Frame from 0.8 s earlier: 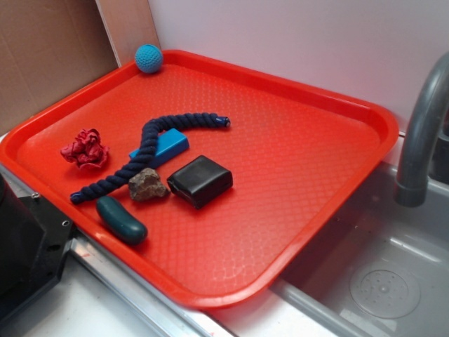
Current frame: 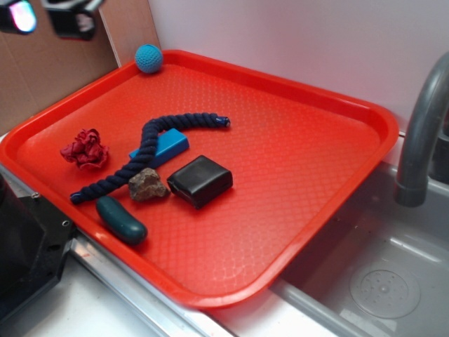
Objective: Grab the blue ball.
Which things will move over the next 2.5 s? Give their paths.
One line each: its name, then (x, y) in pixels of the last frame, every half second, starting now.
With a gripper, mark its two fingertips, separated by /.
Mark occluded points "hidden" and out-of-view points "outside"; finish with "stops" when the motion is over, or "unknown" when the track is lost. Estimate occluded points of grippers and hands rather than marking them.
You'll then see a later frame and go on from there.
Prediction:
robot's right gripper: (34, 35)/(82, 40) (93, 44)/(138, 40) (94, 44)/(140, 39) (118, 52)/(160, 43) (130, 63)/(170, 56) (137, 65)/(169, 61)

